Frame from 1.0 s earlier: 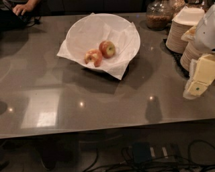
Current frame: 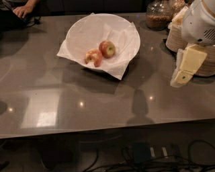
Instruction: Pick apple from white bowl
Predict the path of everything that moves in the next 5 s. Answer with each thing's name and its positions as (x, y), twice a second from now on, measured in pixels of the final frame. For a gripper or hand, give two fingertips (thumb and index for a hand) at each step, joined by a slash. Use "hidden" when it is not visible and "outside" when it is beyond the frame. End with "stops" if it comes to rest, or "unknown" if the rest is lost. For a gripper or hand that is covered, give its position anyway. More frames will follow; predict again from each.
robot gripper: (174, 85)/(169, 27) (161, 73)/(153, 17) (144, 58)/(131, 5) (133, 52)/(117, 3) (129, 50)/(112, 3) (131, 47)/(111, 3) (131, 45)/(110, 3) (126, 43)/(108, 11) (118, 42)/(107, 22) (118, 46)/(105, 27) (116, 50)/(104, 30)
human hand: (13, 11)/(16, 16) (13, 11)/(15, 16) (13, 11)/(16, 15) (14, 12)/(17, 16) (14, 12)/(17, 17) (12, 11)/(14, 15) (11, 10)/(16, 15) (11, 9)/(15, 14) (11, 10)/(17, 15) (10, 8)/(16, 14) (13, 10)/(17, 15)

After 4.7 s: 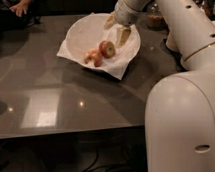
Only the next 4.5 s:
red-yellow apple: (107, 49) (107, 49) (107, 49) (107, 49) (107, 49) (107, 49) (107, 48) (108, 47) (108, 46) (108, 43)
robot gripper: (117, 47)/(105, 28) (116, 51)/(103, 32) (114, 54)/(102, 34) (113, 56)/(100, 37) (112, 58)/(99, 39) (111, 59)/(99, 41) (111, 59)/(99, 41) (112, 57)/(100, 41) (112, 56)/(100, 40) (113, 52)/(100, 37)
human hand: (10, 9)/(17, 15) (15, 10)/(16, 14) (14, 10)/(16, 15) (14, 11)/(18, 15) (21, 13)/(26, 16) (22, 13)/(26, 17) (22, 14)/(25, 17) (22, 14)/(25, 18) (22, 15)/(25, 18) (36, 13)/(38, 17)

